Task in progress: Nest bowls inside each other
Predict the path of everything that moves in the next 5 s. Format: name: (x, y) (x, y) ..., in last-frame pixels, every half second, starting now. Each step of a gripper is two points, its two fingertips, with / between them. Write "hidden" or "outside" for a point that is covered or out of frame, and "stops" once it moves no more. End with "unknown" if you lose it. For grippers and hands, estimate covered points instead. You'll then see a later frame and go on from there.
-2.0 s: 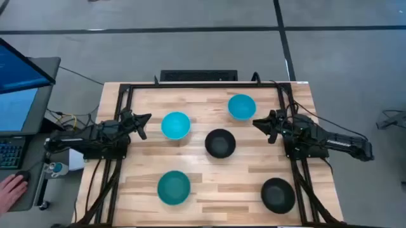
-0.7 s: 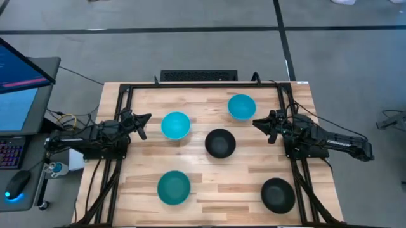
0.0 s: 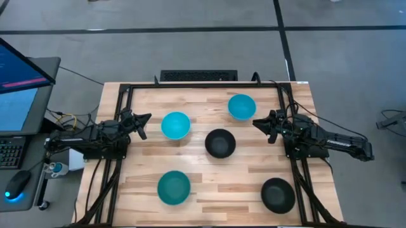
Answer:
robot's left gripper: (152, 114)/(152, 114) (152, 112)/(152, 112) (151, 112)/(151, 112) (156, 119)/(156, 119) (153, 114)/(154, 114) (154, 115)/(154, 115) (159, 120)/(159, 120) (172, 136)/(172, 136) (172, 140)/(172, 142) (173, 131)/(172, 136) (174, 139)/(173, 144)
robot's right gripper: (253, 123)/(253, 121) (253, 123)/(253, 121) (253, 123)/(253, 121) (253, 123)/(253, 121) (253, 123)/(253, 120) (264, 107)/(263, 105) (261, 102)/(265, 99) (257, 102)/(263, 98) (256, 101)/(266, 97) stops

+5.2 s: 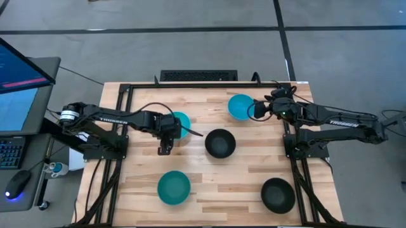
turquoise bowl: (176, 125) (177, 125) (178, 124) (193, 127) (208, 129) (220, 134) (219, 141) stops
robot's left gripper: (175, 136)/(174, 141) (177, 139)/(176, 144) (180, 137)/(180, 138) (191, 134)/(191, 134) (211, 137)/(211, 137) (218, 152)/(218, 152) (220, 157)/(220, 157) (216, 153)/(216, 154) (223, 149)/(222, 153) (218, 138)/(217, 146) (217, 130)/(217, 132)
robot's right gripper: (253, 100)/(264, 96) (253, 100)/(264, 97) (253, 101)/(263, 98) (257, 108)/(268, 104) (264, 101)/(277, 98) (274, 95)/(286, 93) (272, 97)/(284, 94) (270, 98)/(282, 96) (271, 98)/(283, 95) (271, 98)/(283, 95) (261, 104)/(272, 100)

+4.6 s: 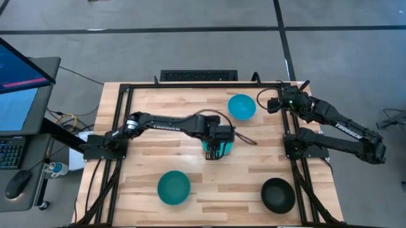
blue bowl: (242, 107) (242, 107) (242, 107) (242, 107) (242, 107) (240, 107) (240, 107) (240, 108) (237, 107) (229, 112) (220, 123)
robot's left gripper: (218, 136)/(218, 142) (216, 129)/(216, 131) (209, 118)/(209, 120) (208, 106)/(208, 108) (208, 105)/(208, 107) (208, 104)/(208, 106) (208, 104)/(208, 106) (204, 106)/(204, 108) (192, 108)/(192, 109) (178, 115)/(179, 117) (171, 116)/(172, 118)
robot's right gripper: (271, 98)/(283, 95) (261, 104)/(272, 99) (250, 100)/(261, 96) (249, 104)/(258, 101) (251, 104)/(255, 102) (250, 102)/(253, 101) (247, 106)/(254, 104) (250, 105)/(250, 105) (247, 101)/(248, 100) (239, 104)/(239, 104) (231, 117)/(232, 117)

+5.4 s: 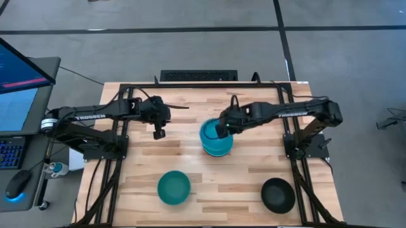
blue bowl: (216, 134) (215, 138) stops
robot's left gripper: (171, 119)/(171, 120) (169, 117)/(169, 119) (170, 116)/(170, 118) (170, 117)/(170, 119) (170, 117)/(170, 119) (170, 118)/(170, 120) (168, 123)/(168, 124) (169, 123)/(169, 125) (169, 123)/(169, 125) (172, 123)/(172, 125) (167, 152)/(167, 154)
robot's right gripper: (229, 130)/(230, 130) (227, 133)/(227, 133) (230, 135)/(231, 134) (227, 134)/(233, 132) (229, 133)/(232, 132) (230, 132)/(231, 131) (230, 135)/(231, 135) (225, 135)/(228, 134) (226, 134)/(229, 133) (222, 124)/(229, 121) (229, 118)/(238, 112)

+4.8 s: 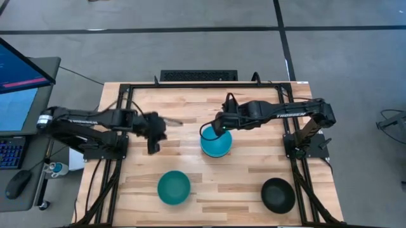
dark green bowl: (174, 187) (174, 187) (174, 187) (175, 189) (175, 189) (174, 189) (174, 187) (187, 158) (201, 141) (208, 138) (214, 138)
robot's left gripper: (167, 138)/(168, 139) (167, 165)/(167, 167) (165, 171)/(167, 177) (169, 173)/(170, 178) (170, 171)/(171, 175) (170, 174)/(170, 176) (175, 171)/(175, 171) (184, 143)/(184, 143) (199, 124)/(199, 124) (208, 125)/(208, 125) (217, 123)/(217, 123)
robot's right gripper: (223, 121)/(232, 116) (230, 117)/(239, 111) (230, 119)/(238, 112) (230, 119)/(238, 112) (230, 119)/(238, 112) (235, 117)/(244, 111) (242, 111)/(251, 105) (259, 116)/(269, 113) (255, 122)/(265, 120) (261, 122)/(270, 122) (259, 122)/(269, 121)

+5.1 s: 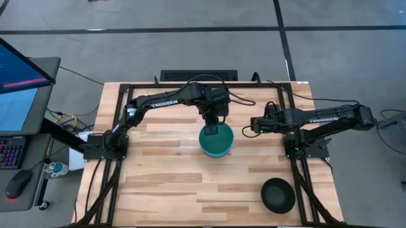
turquoise bowl: (216, 142) (213, 144) (210, 147) stops
blue bowl: (216, 141) (213, 143) (210, 145) (213, 146) (212, 147) stops
dark green bowl: (216, 138) (213, 142) (210, 143) (213, 143) (212, 145) stops
robot's left gripper: (217, 124)/(217, 124) (215, 127)/(215, 127) (217, 128)/(217, 128) (214, 128)/(214, 128) (212, 130)/(212, 131) (207, 129)/(207, 135) (217, 123)/(217, 126) (213, 122)/(213, 126) (215, 122)/(215, 125) (215, 124)/(216, 127) (215, 127)/(216, 130)
robot's right gripper: (259, 122)/(269, 121) (259, 122)/(269, 121) (259, 122)/(269, 122) (259, 123)/(269, 122) (259, 123)/(269, 122) (260, 122)/(269, 121) (262, 129)/(270, 125) (284, 161)/(291, 155) (289, 183)/(294, 175) (281, 184)/(288, 175) (280, 184)/(287, 176)

